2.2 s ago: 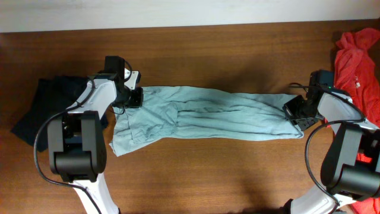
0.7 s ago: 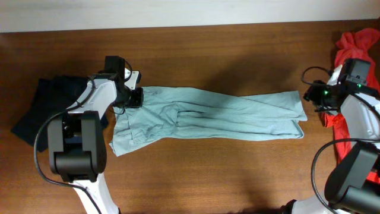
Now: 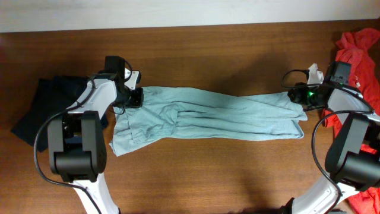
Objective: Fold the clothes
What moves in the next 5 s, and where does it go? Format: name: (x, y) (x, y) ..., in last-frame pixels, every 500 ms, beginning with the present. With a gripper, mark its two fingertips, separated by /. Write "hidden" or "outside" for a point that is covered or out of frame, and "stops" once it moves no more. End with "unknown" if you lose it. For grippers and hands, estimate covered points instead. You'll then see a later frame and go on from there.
light blue garment: (201, 115) (202, 113) (202, 112) (202, 112) (202, 112) (202, 112) (202, 112) (203, 112) (215, 113) (252, 115) (250, 115)
robot's left gripper: (137, 103)/(141, 103) (136, 103)/(142, 103) (136, 103)/(142, 103) (132, 98)/(140, 98) (116, 58)/(132, 58) (110, 62)/(138, 62) stops
robot's right gripper: (288, 93)/(296, 96) (295, 96)/(295, 96) (297, 87)/(306, 91) (303, 86)/(322, 97) (304, 105)/(319, 117) (288, 101)/(304, 109) (287, 106)/(302, 112) (290, 111)/(293, 113) (302, 115)/(302, 115) (360, 90)/(360, 90) (295, 75)/(295, 75)

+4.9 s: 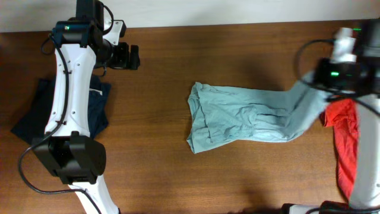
light blue garment: (252, 115) (242, 115) (236, 116) stops
robot's left gripper: (109, 63)/(138, 63) (109, 63)/(138, 63) (109, 63)/(138, 63) (109, 63)/(138, 63) (109, 63)/(138, 63) (109, 63)/(138, 63) (109, 54)/(138, 54) (123, 56)/(149, 55) (151, 65)/(171, 70) (162, 72)/(181, 80) (127, 71)/(150, 75)
robot's right gripper: (313, 75)/(314, 75) (247, 95)/(248, 95) (215, 106)/(221, 104) (213, 108)/(220, 106) (223, 124)/(224, 124) (213, 145)/(214, 144) (236, 112)/(240, 111) (247, 113)/(247, 113) (249, 101)/(250, 101) (283, 104)/(297, 113) (272, 110)/(285, 116)

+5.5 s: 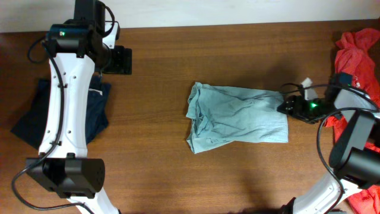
light blue garment: (236, 116) (245, 117) (253, 117) (259, 118) (254, 117) (251, 117) (250, 118) (249, 118) (248, 118) (245, 116) (245, 118)
robot's right gripper: (278, 109)/(291, 115) (268, 110)/(280, 115) (269, 121)/(270, 122) (302, 109)/(303, 109) (267, 98)/(267, 98) (243, 107)/(249, 106) (224, 99)/(235, 98) (255, 91)/(255, 91) (219, 97)/(219, 97) (240, 99)/(241, 99) (242, 137)/(242, 137)

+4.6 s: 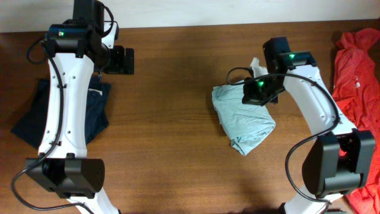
light blue garment: (244, 116) (245, 119) (246, 125) (246, 125) (246, 125) (246, 125) (246, 125) (246, 125) (246, 125) (242, 124) (242, 124)
robot's left gripper: (97, 67)/(130, 67) (97, 67)/(130, 67) (97, 67)/(130, 67) (128, 57)/(152, 57) (199, 84)/(199, 84) (211, 111)/(211, 111) (218, 108)/(218, 108) (231, 113)/(231, 113) (222, 116)/(222, 116) (212, 110)/(212, 110) (228, 86)/(228, 86)
robot's right gripper: (242, 102)/(243, 102) (243, 141)/(244, 141) (246, 124)/(247, 124) (249, 122)/(249, 122) (252, 130)/(253, 130) (241, 135)/(242, 135) (240, 133)/(240, 133) (239, 134)/(239, 134) (246, 145)/(246, 145) (258, 148)/(258, 148) (257, 125)/(257, 125)

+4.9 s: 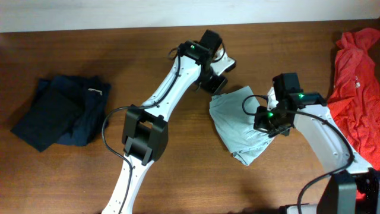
light blue garment: (242, 124) (242, 124) (242, 123) (239, 122) (243, 123) (252, 127) (252, 127) (251, 128) (248, 124) (243, 120) (244, 121)
robot's left gripper: (221, 89)/(221, 89) (249, 96)/(249, 96) (239, 101)/(239, 101) (230, 94)/(230, 94) (231, 94)/(231, 94) (228, 94)/(228, 94) (252, 87)/(252, 87) (258, 107)/(258, 107) (247, 99)/(247, 99) (237, 93)/(237, 93) (236, 94)/(236, 94)
robot's right gripper: (258, 127)/(258, 127) (257, 122)/(257, 122) (278, 141)/(278, 142) (262, 121)/(262, 121) (257, 127)/(257, 127) (270, 135)/(270, 135) (270, 134)/(270, 134) (268, 134)/(268, 134) (272, 150)/(272, 150) (268, 127)/(268, 127) (262, 118)/(263, 118)

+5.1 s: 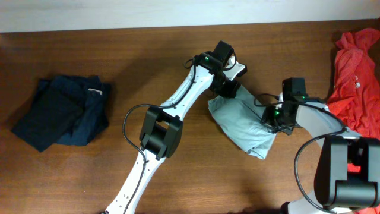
light blue garment: (244, 121) (247, 120) (245, 118) (245, 118) (245, 118) (244, 117) (243, 116) (238, 113) (233, 109) (236, 109) (240, 109)
robot's left gripper: (236, 95)/(236, 95) (235, 95)/(235, 95) (233, 94)/(233, 94) (233, 94)/(233, 94) (231, 94)/(231, 94) (231, 94)/(231, 94) (232, 94)/(232, 94) (221, 90)/(223, 90) (195, 61)/(211, 66) (189, 89)/(202, 93) (173, 89)/(186, 91)
robot's right gripper: (268, 125)/(268, 125) (293, 132)/(293, 132) (280, 115)/(280, 115) (286, 130)/(286, 130) (282, 108)/(282, 108) (253, 102)/(253, 102) (282, 119)/(282, 119) (287, 112)/(287, 112) (272, 109)/(272, 109) (246, 106)/(246, 106) (254, 125)/(254, 125)

